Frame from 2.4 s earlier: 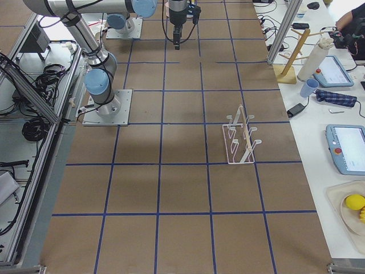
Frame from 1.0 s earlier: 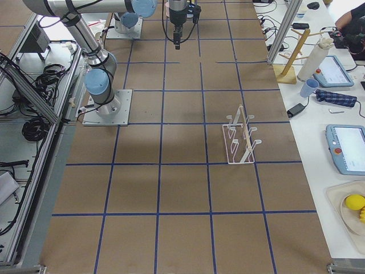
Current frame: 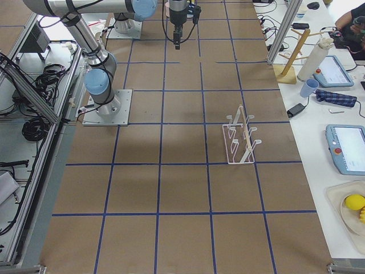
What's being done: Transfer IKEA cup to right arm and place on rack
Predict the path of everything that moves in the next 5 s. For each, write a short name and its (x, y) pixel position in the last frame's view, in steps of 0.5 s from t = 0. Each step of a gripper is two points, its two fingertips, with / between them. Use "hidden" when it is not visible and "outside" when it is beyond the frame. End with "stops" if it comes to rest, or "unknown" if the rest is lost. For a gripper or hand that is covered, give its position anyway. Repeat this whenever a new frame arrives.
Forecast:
robot's right gripper: (180, 37)/(178, 49) (179, 31)/(176, 44) (176, 14)/(174, 30) outside/(171, 14) outside/(174, 5) outside/(182, 2) outside outside outside/(190, 2) outside/(192, 8) outside/(191, 10)

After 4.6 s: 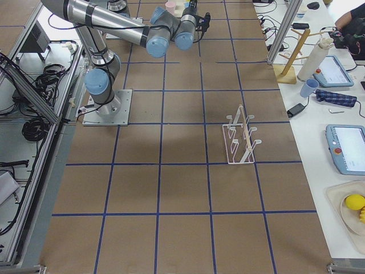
robot's right gripper: outside/(192, 9) outside/(191, 9) outside/(186, 6) outside/(184, 2) outside/(180, 1) outside/(177, 0) outside outside outside outside outside

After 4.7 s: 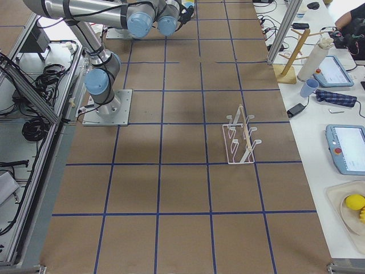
pale grey-white IKEA cup: hidden hidden hidden (190, 2) (190, 32) (192, 66) (208, 83) (220, 97) (225, 105) (229, 112) (228, 117)
robot's left gripper: outside outside outside outside (183, 4)/(185, 1) outside/(195, 3) outside outside stops
robot's right gripper: outside outside outside outside/(183, 11) (186, 27)/(182, 41) (195, 57)/(193, 70) (211, 76)/(211, 87) (224, 92)/(226, 103) (229, 102)/(231, 112) (230, 105)/(232, 116) (230, 110)/(232, 120)

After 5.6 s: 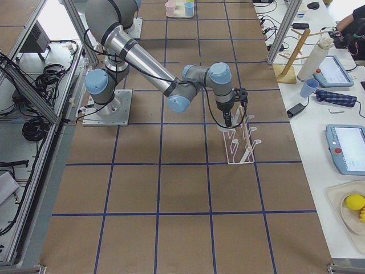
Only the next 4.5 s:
robot's right gripper: (227, 116)/(229, 126) (227, 116)/(229, 126) (227, 112)/(229, 127) (220, 100)/(222, 115) (198, 73)/(197, 88) (182, 47)/(180, 61) (175, 39)/(172, 52) (182, 38)/(179, 51) stops

